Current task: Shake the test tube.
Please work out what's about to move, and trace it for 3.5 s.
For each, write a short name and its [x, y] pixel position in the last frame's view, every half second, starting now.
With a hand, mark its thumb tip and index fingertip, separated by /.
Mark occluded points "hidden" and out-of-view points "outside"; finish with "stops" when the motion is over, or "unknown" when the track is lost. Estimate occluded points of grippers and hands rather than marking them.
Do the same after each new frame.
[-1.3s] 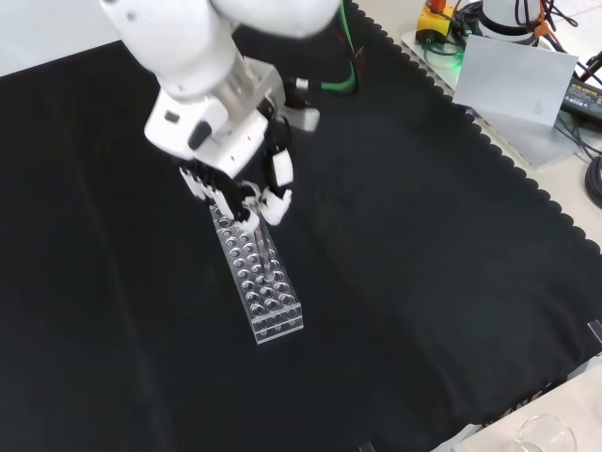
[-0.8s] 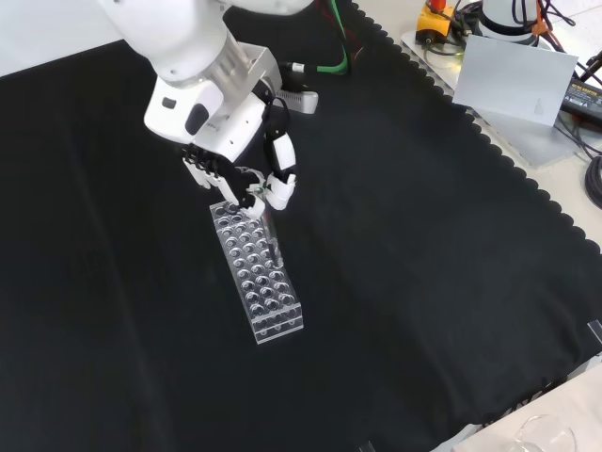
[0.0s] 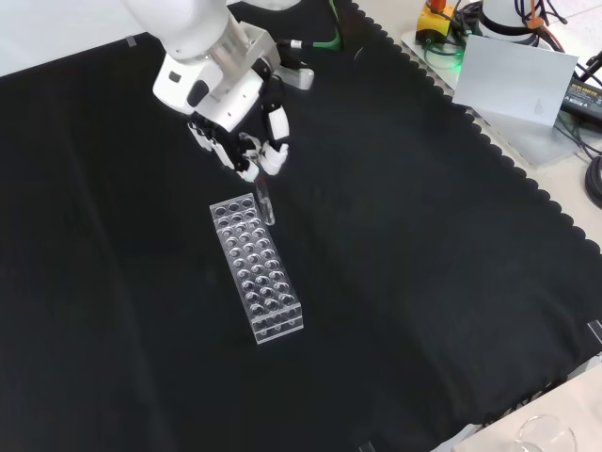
clear glass test tube: [262, 189] [255, 196] [249, 203] [231, 187] [207, 145] [207, 142] [209, 177] [214, 179]
white five-fingered robot hand: [262, 163]/[251, 177] [257, 166]/[244, 180] [252, 170]/[238, 184] [236, 155]/[220, 168] [212, 116]/[194, 126] [212, 113]/[195, 123] [216, 145]/[199, 156] [221, 150]/[205, 161]

